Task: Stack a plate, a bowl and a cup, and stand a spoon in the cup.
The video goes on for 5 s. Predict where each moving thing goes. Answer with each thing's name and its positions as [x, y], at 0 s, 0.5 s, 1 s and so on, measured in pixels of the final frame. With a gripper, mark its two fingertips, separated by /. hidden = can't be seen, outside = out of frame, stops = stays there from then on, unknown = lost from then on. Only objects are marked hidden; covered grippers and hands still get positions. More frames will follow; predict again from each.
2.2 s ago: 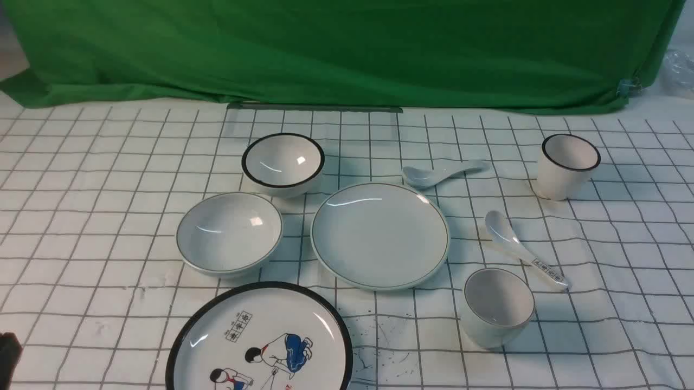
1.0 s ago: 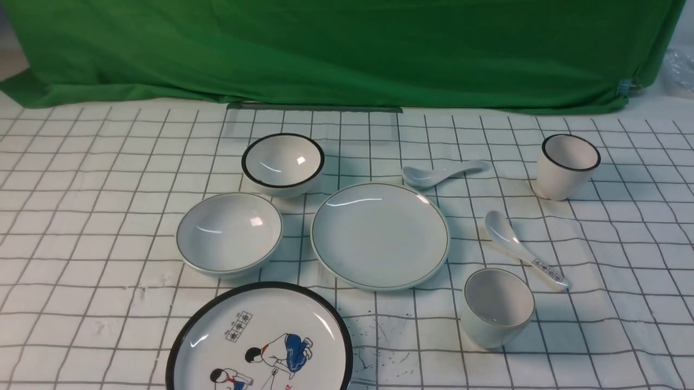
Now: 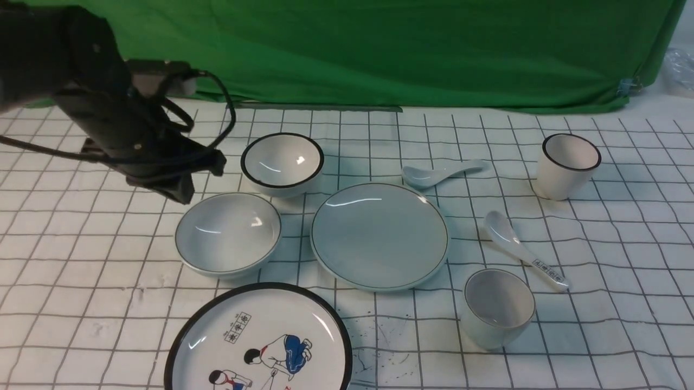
pale bowl with thin rim: [228, 235] [283, 216] [338, 196] [382, 188] [381, 216] stops
pale cup with thin rim: [498, 308] [498, 308] [498, 308] [498, 308] [498, 308] [498, 308] [490, 299] [454, 255] [418, 210] [393, 198] [383, 203]
robot's left gripper: [184, 192]/[188, 193] [179, 227]/[211, 232] [222, 206]/[225, 206] [345, 191]/[348, 191] [344, 215]/[347, 215] [335, 218]/[354, 216] [299, 169]/[307, 169] [266, 171]/[267, 171] [184, 285]/[184, 285] [172, 310]/[172, 310] [172, 310]/[172, 310]
robot's right gripper: outside [651, 328]/[654, 326] [647, 316]/[650, 315] [644, 306]/[648, 305] [599, 305]/[606, 303] [517, 266]/[552, 258] [513, 286]/[547, 277] [505, 273]/[512, 271] [448, 151]/[454, 149] [408, 194]/[414, 192] [394, 177]/[421, 172]

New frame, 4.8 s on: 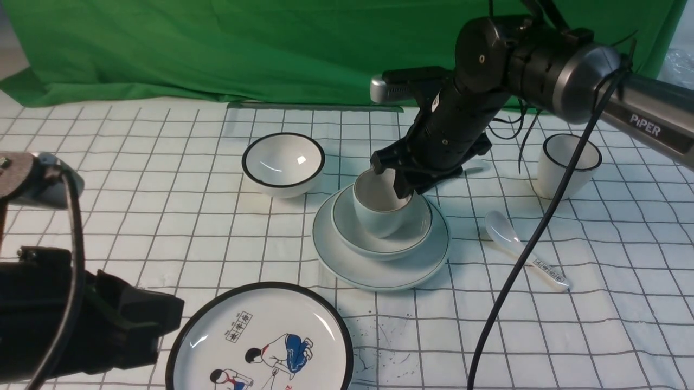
plain white ceramic spoon: [442, 173] [442, 173] [443, 174] [444, 177] [444, 189] [442, 192] [447, 165] [457, 94] [442, 90] [413, 119] [402, 143]
robot's left gripper: [172, 310]/[172, 310] [171, 307]/[171, 307] [163, 302]/[164, 302] [163, 302]/[163, 302] [155, 297]/[155, 297] [154, 291]/[154, 291] [154, 286]/[154, 286] [154, 286]/[154, 286] [151, 286]/[151, 286] [154, 284]/[154, 284] [153, 304]/[153, 304]
robot's right gripper: [397, 190]/[416, 186] [431, 68]/[460, 71] [433, 131]/[457, 134] [439, 158]/[456, 157] [456, 187]/[471, 185] [444, 199]/[474, 186] [456, 219]/[472, 209] [459, 134]/[469, 129] [490, 133]/[498, 121] [462, 118]/[458, 100] [446, 154]/[440, 140]

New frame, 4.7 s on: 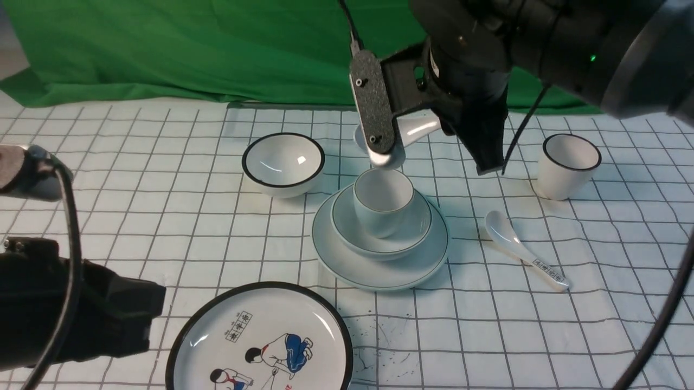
plain white ceramic spoon: [401, 131] [403, 151] [404, 170] [402, 174] [395, 174] [396, 177] stops
robot's left gripper: [154, 297]/[154, 297] [153, 304]/[153, 304] [159, 327]/[160, 327] [163, 322]/[163, 322] [164, 323]/[164, 323] [164, 323]/[164, 323] [164, 318]/[164, 318] [164, 316]/[164, 316] [150, 304]/[151, 304] outside outside
robot's right gripper: [463, 124]/[458, 107] [447, 155]/[441, 141] [470, 142]/[463, 129] [465, 144]/[458, 131] [453, 150]/[448, 136] [456, 155]/[449, 140] [453, 144]/[445, 125] [415, 101]/[416, 85] outside outside outside

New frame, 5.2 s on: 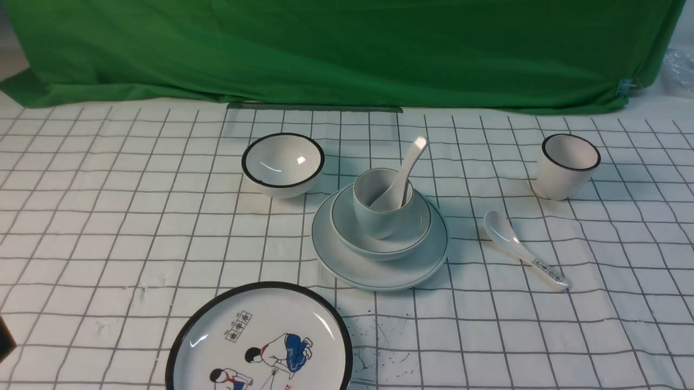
robot's left gripper: outside outside outside outside [22, 346]/[22, 346] [22, 345]/[22, 345] stops

